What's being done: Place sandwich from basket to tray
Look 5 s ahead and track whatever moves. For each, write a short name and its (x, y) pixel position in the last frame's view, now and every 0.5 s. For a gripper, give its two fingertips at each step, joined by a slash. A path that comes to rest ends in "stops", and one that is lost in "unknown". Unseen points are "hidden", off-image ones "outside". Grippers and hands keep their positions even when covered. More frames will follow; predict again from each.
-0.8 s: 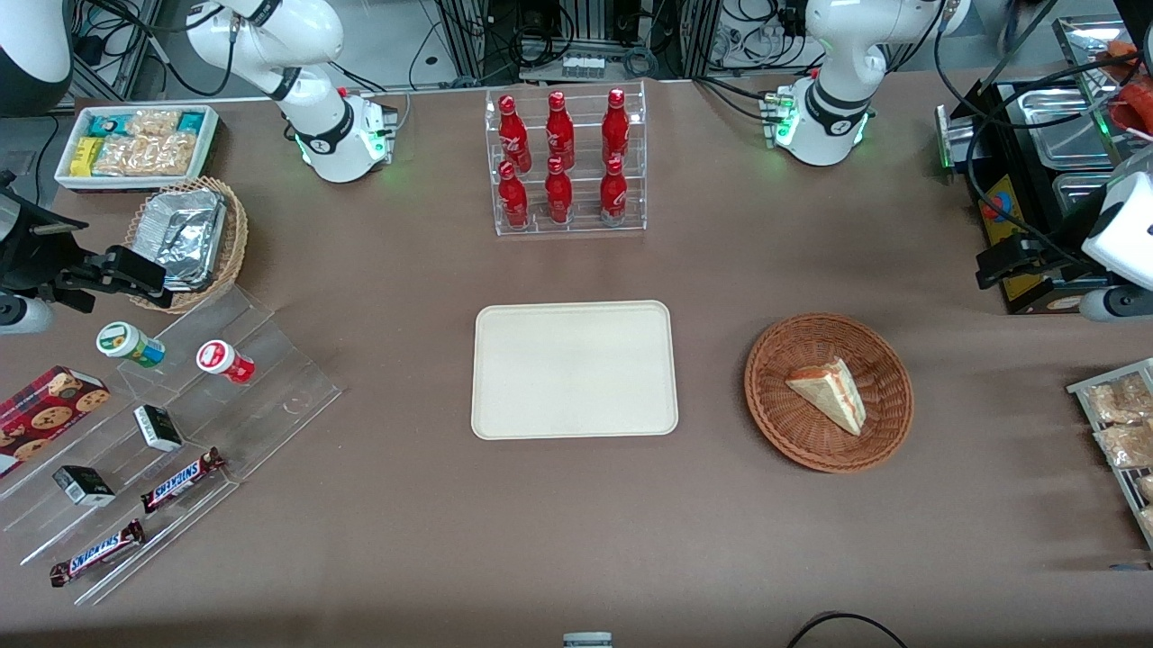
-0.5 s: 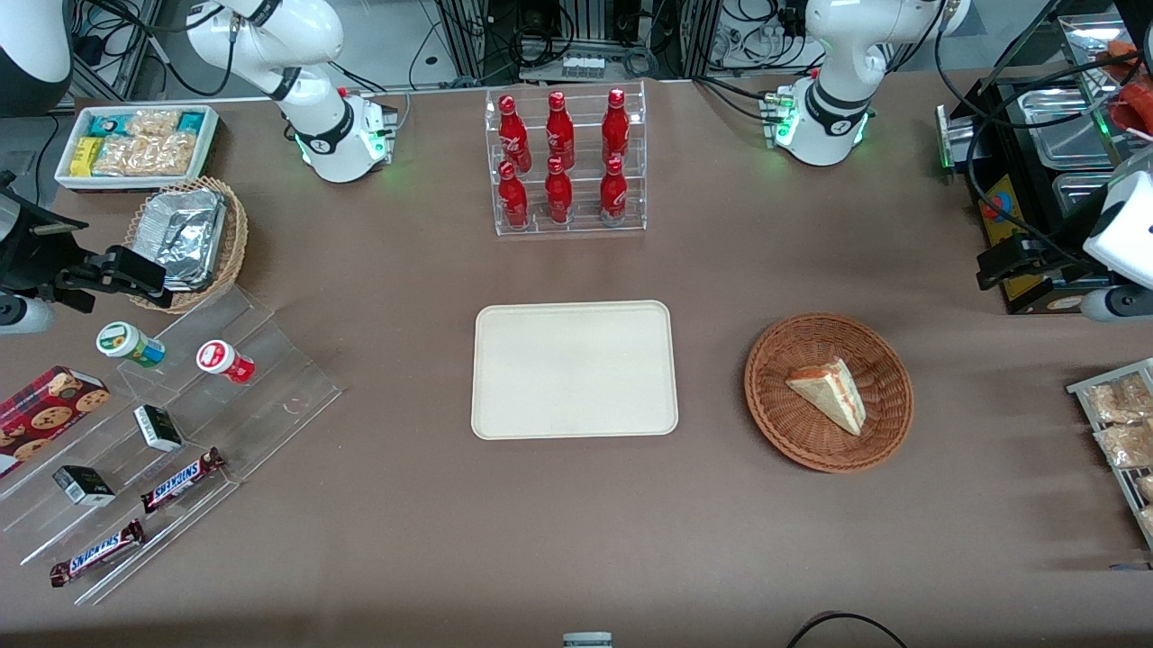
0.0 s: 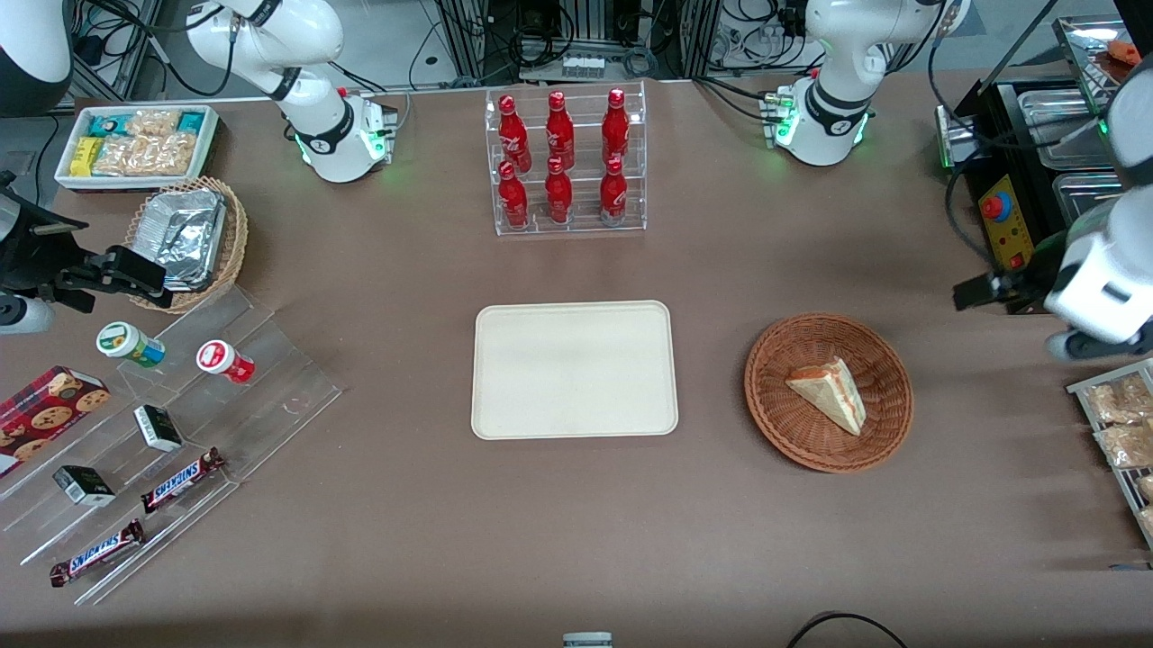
triangular sandwich: (831, 392) (831, 392) (831, 392) (831, 392) (831, 392) (834, 388) (807, 369) (716, 361) (614, 366) (586, 368) (580, 371)
gripper: (960, 302)/(1030, 290) (906, 356)/(959, 331) (843, 382)/(883, 347) (828, 392)/(862, 357) (824, 393)/(851, 360) (833, 386)/(840, 376) (841, 352)/(848, 347) (702, 335)/(710, 332) (606, 339)/(613, 337) (580, 343)/(587, 342) (575, 353)/(591, 352)

